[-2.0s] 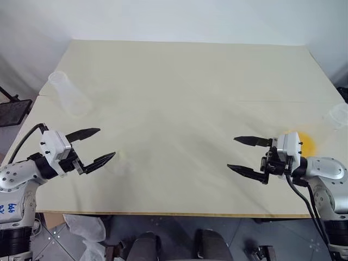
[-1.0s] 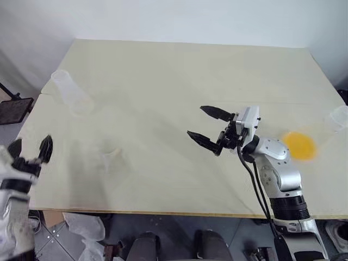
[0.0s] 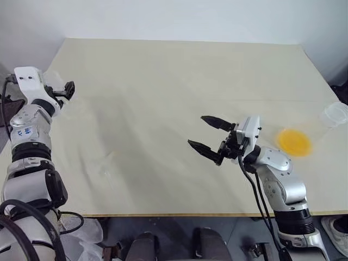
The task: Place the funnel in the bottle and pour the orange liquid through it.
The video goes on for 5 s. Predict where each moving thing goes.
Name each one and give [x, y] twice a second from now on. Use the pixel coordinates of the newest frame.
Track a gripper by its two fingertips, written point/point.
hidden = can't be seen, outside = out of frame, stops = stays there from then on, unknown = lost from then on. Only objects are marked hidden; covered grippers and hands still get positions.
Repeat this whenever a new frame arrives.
small translucent plastic flask: [65, 95] [70, 83] [162, 124] [187, 134] [187, 134] [184, 133] [185, 133] stops
clear plastic funnel: [107, 163] [113, 162] [123, 159] [131, 157] [129, 160] [109, 169] [101, 161] [101, 159] [99, 152] [115, 126] [153, 92]
left gripper: [46, 83]/[73, 81] [47, 71]/[70, 69] [165, 110]/[170, 125] [192, 117]/[196, 132] [188, 111]/[193, 134] [129, 114]/[142, 133] [98, 132]/[115, 146] [98, 146]/[116, 158] [101, 147]/[111, 152] [124, 123]/[126, 125] [162, 95]/[162, 98]
right gripper: [201, 117]/[188, 140] [203, 120]/[189, 142] [242, 130]/[226, 153] [245, 135]/[227, 157] [242, 134]/[223, 156] [220, 128]/[206, 152] [202, 130]/[193, 157] [197, 134]/[189, 162] [199, 138]/[191, 166] [214, 139]/[201, 164] [235, 135]/[216, 156]

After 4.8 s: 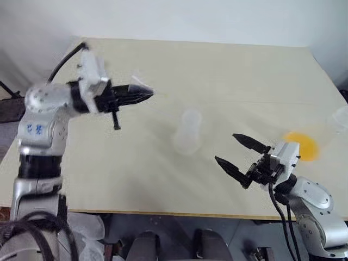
clear plastic funnel: [142, 90] [169, 97] [185, 97] [185, 94] [187, 105] [188, 112] stops
left gripper: [153, 91]/[154, 94] [175, 102]/[174, 105] [190, 105]/[188, 109] [191, 102]/[190, 105] [194, 106]/[190, 115] [195, 99]/[188, 123] [160, 109]/[163, 134] [141, 122]/[152, 143] [150, 125]/[160, 149] [156, 127]/[167, 152] [154, 126]/[166, 151]
right gripper: [232, 134]/[215, 157] [239, 135]/[218, 154] [243, 134]/[219, 152] [246, 129]/[221, 147] [247, 130]/[222, 147] [250, 128]/[225, 146] [290, 135]/[260, 147] [322, 137]/[290, 142] [333, 132]/[303, 133] [340, 126]/[311, 123] [338, 116]/[310, 113]

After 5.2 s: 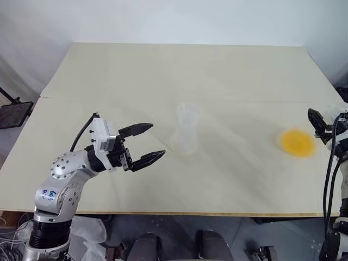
large clear conical flask: [314, 131] [309, 129] [307, 131] [304, 129] [288, 119] [244, 99] [239, 88] [235, 77] [232, 71] [231, 65] [230, 64]
left gripper: [153, 125]/[166, 151] [154, 123]/[166, 149] [153, 122]/[166, 148] [153, 122]/[166, 148] [151, 120]/[164, 146] [145, 119]/[159, 141] [147, 118]/[162, 140] [150, 116]/[164, 139] stops
right gripper: [337, 113]/[309, 109] [333, 111]/[305, 107] [326, 110]/[299, 107] [324, 107]/[299, 104] [302, 94]/[280, 95] [242, 77]/[224, 84] [225, 82]/[215, 76] [207, 86]/[206, 68] [198, 87]/[199, 64] [197, 84]/[196, 62] [196, 84]/[194, 62]

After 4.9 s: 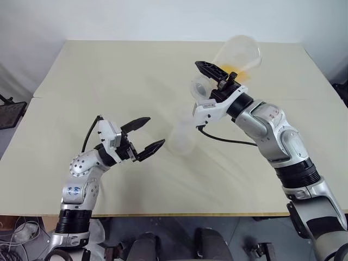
large clear conical flask: [230, 64] [229, 63] [229, 62] [228, 61] [228, 61] [227, 60] [228, 59] [228, 58] [227, 57] [226, 56] [227, 52]
left gripper: [151, 118]/[165, 140] [151, 118]/[166, 139] [152, 118]/[167, 138] [153, 117]/[168, 138] [157, 117]/[171, 140] [159, 116]/[174, 141] [159, 115]/[174, 139] [158, 114]/[174, 137] stops
right gripper: [196, 84]/[195, 62] [194, 84]/[193, 63] [191, 83]/[191, 64] [189, 83]/[190, 65] [188, 83]/[189, 66] [188, 83]/[188, 66] [188, 83]/[188, 66] [188, 83]/[188, 66] [187, 82]/[187, 66] [187, 81]/[186, 65] [186, 78]/[186, 62]

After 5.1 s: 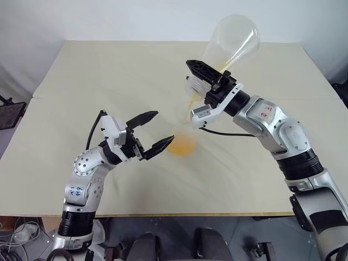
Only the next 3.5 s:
large clear conical flask: [227, 51] [227, 50] [226, 49] [223, 58] [234, 82] [306, 131] [310, 139] [309, 140]
left gripper: [158, 112]/[175, 136] [158, 111]/[175, 135] [158, 111]/[175, 135] [158, 111]/[175, 135] [159, 110]/[175, 134] [160, 110]/[175, 134] [160, 109]/[175, 134] [153, 107]/[167, 132]
right gripper: [186, 77]/[186, 61] [186, 77]/[185, 61] [185, 76]/[185, 61] [184, 81]/[184, 65] [233, 46]/[213, 66] [321, 105]/[300, 104] [337, 115]/[304, 111] [347, 90]/[340, 86]

